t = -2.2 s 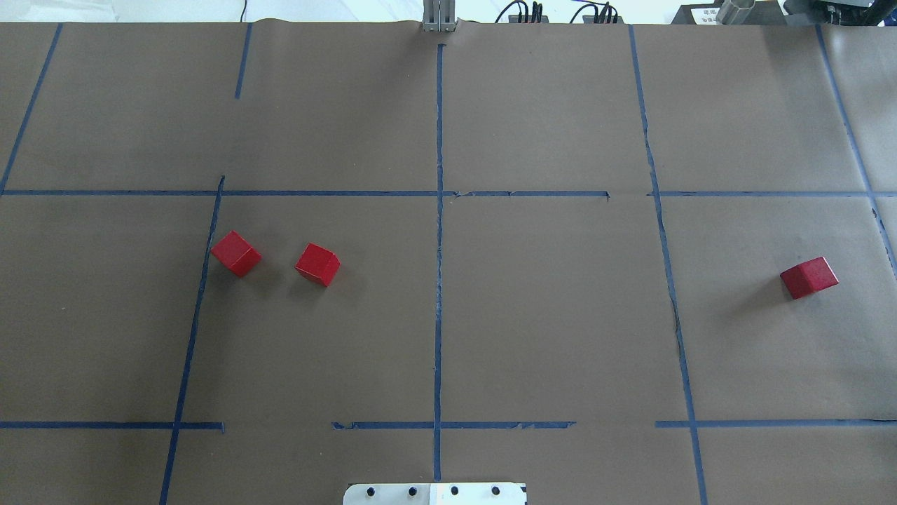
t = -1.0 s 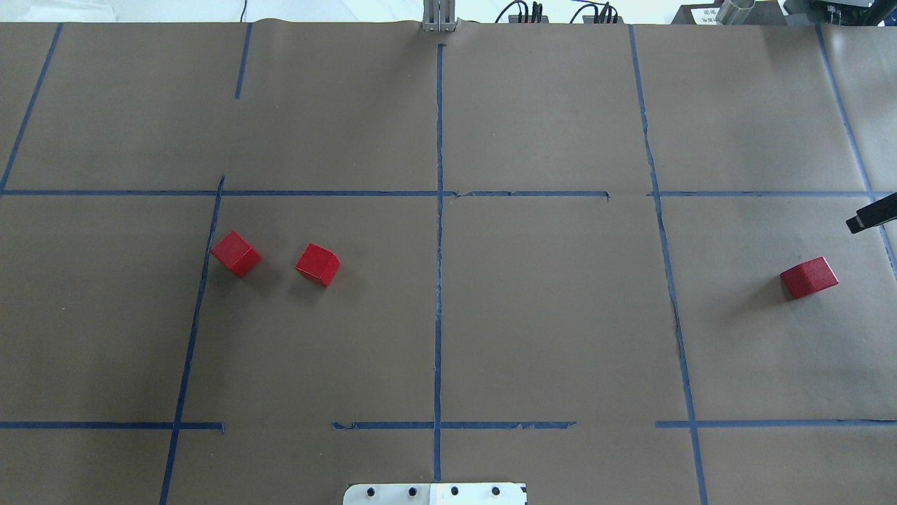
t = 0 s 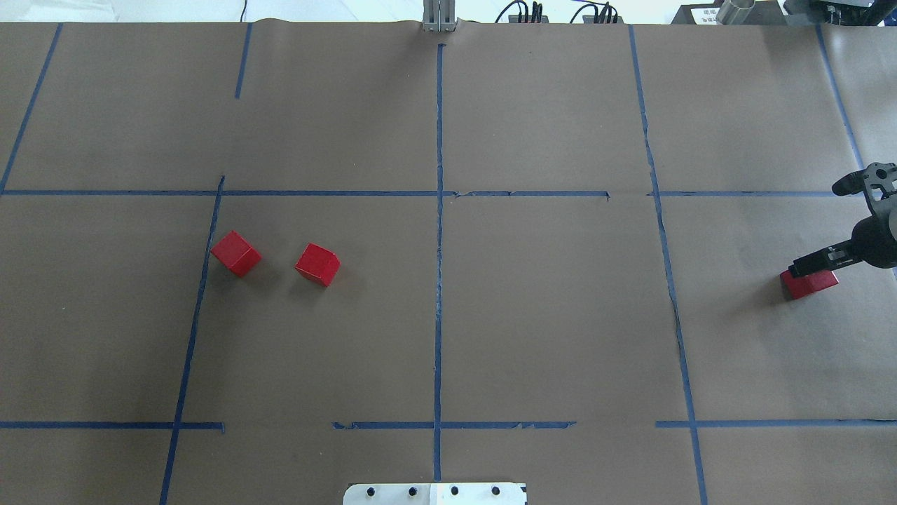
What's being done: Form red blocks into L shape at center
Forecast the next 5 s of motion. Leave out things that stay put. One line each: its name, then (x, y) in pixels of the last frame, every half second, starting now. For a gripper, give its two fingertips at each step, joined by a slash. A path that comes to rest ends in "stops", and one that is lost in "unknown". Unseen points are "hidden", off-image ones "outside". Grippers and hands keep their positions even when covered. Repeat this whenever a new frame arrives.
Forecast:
red block: (809, 276) (806, 275) (802, 274) (682, 264) (562, 254) (468, 267) (437, 285) stops
robot's right gripper: (789, 274)/(834, 262) (788, 289)/(832, 276) (779, 282)/(808, 273) (691, 243)/(719, 236) (552, 252)/(582, 249) (442, 272)/(472, 274) (421, 290)/(451, 292) (420, 293)/(451, 295) (402, 287)/(454, 290) (416, 234)/(470, 238) (517, 158)/(571, 156)

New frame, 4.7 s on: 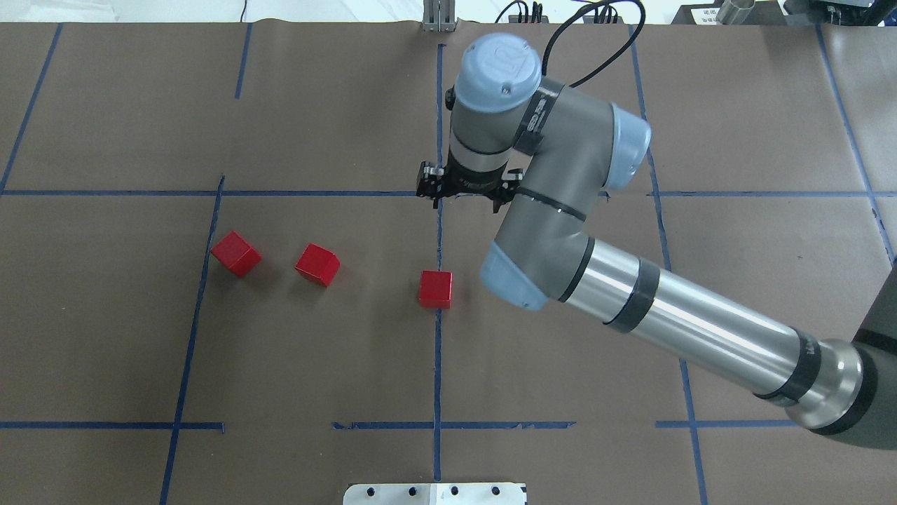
red block: (318, 264) (318, 264) (318, 264) (318, 264) (318, 264) (318, 264) (319, 264) (323, 267) (329, 265) (367, 250) (407, 242)
robot's left gripper: outside outside (61, 167)/(101, 188) (162, 189)/(206, 206) (254, 226)/(302, 245) (285, 246)/(333, 264) (293, 254)/(340, 272) (303, 262)/(345, 278) (320, 264)/(347, 273) (356, 249)/(386, 253) (411, 230)/(441, 233)
robot's right gripper: (438, 206)/(492, 209) (572, 143)/(625, 136) (759, 123)/(806, 104) outside outside outside stops

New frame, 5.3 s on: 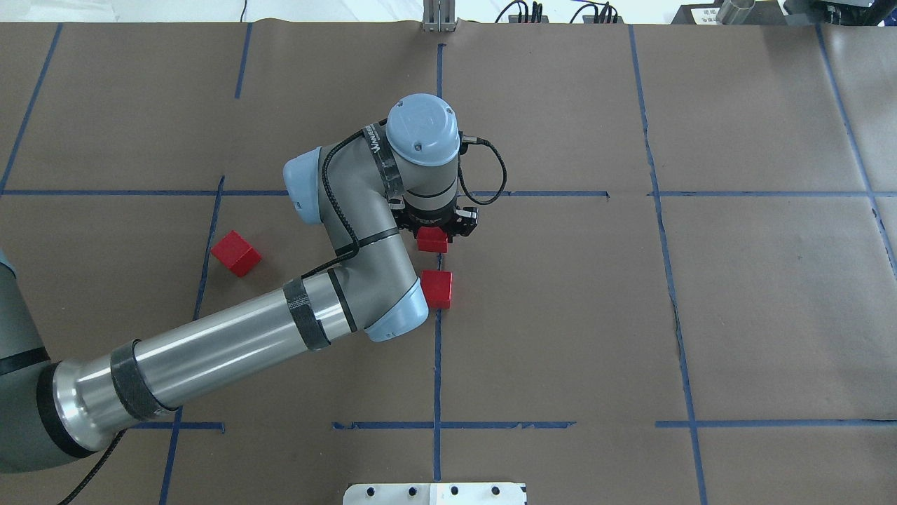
red block: (433, 237) (436, 247) (435, 249) (436, 251) (439, 254) (439, 255) (438, 257) (436, 258) (437, 261) stops
robot's left gripper: (420, 236)/(450, 239) (423, 245)/(453, 248) (422, 247)/(452, 250) (423, 249)/(453, 251) (426, 252)/(455, 255) (427, 255)/(456, 258) (427, 257)/(456, 260) (423, 261)/(452, 263) (424, 266)/(454, 268) (427, 270)/(457, 273) (424, 270)/(460, 273)

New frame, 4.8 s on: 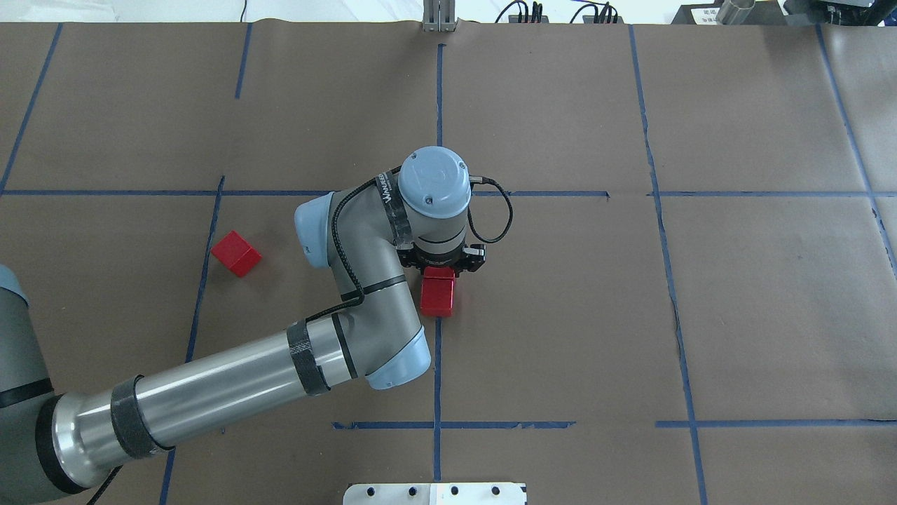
red block: (235, 254) (235, 254) (235, 254) (235, 254) (235, 254) (235, 254) (235, 254) (235, 254) (235, 254) (244, 258) (300, 255)
robot's left gripper: (426, 271)/(457, 273) (419, 266)/(470, 270) (393, 239)/(445, 246) (296, 207)/(342, 227) (234, 202)/(270, 234) (225, 212)/(262, 242) (223, 220)/(261, 249) (227, 231)/(264, 260) (230, 243)/(262, 268) (240, 248)/(262, 264) (292, 248)/(319, 259)

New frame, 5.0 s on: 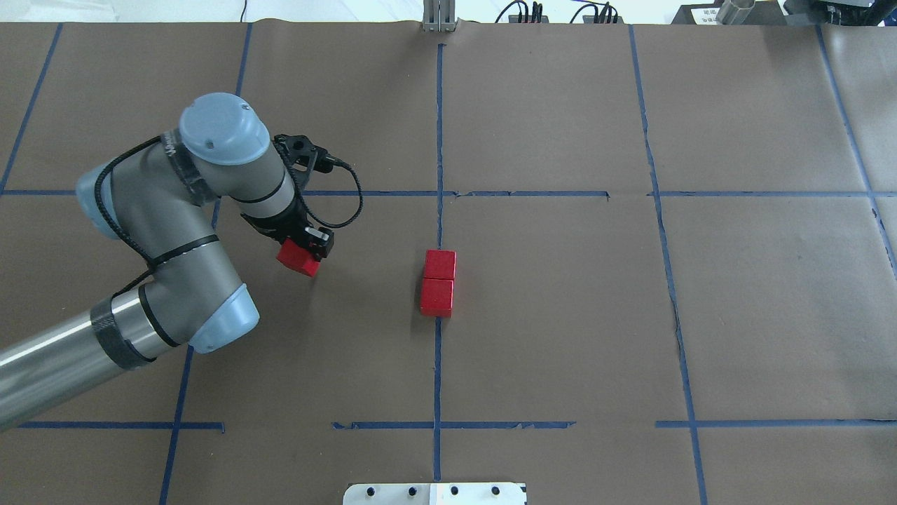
red block: (300, 255) (361, 262) (384, 262) (387, 260) (391, 258) (402, 272) (400, 265) (400, 266) (402, 269) (404, 262) (407, 261)
robot's left gripper: (292, 248)/(319, 259) (355, 264)/(386, 266) (375, 251)/(405, 253) (374, 250)/(404, 240) (378, 267)/(395, 242) (392, 290)/(404, 261) (388, 276)/(399, 247) (389, 283)/(399, 254) (392, 283)/(400, 254) (397, 278)/(403, 249) (400, 278)/(406, 249)

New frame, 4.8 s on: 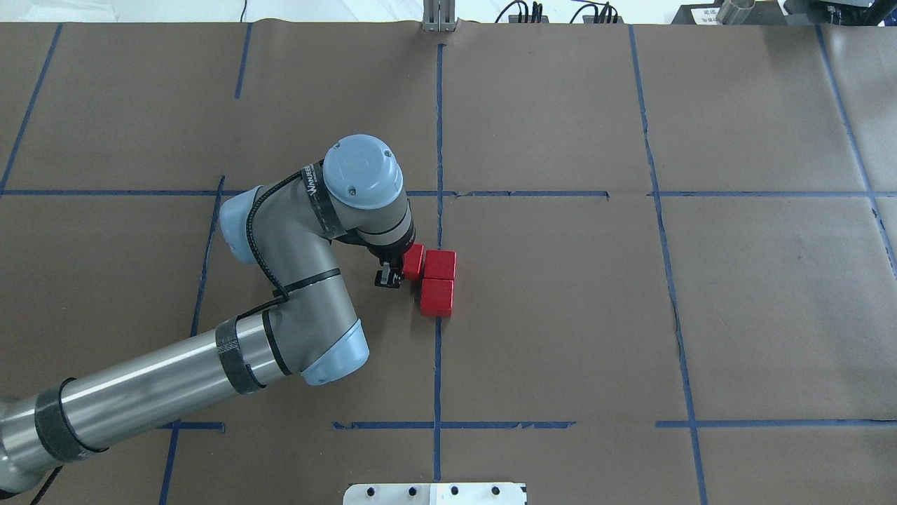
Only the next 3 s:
robot's left gripper: (399, 277)/(405, 249) (397, 286)/(410, 242) (393, 272)/(408, 223) (348, 265)/(380, 219) (300, 269)/(344, 229) (217, 257)/(275, 237) (60, 217)/(119, 222)

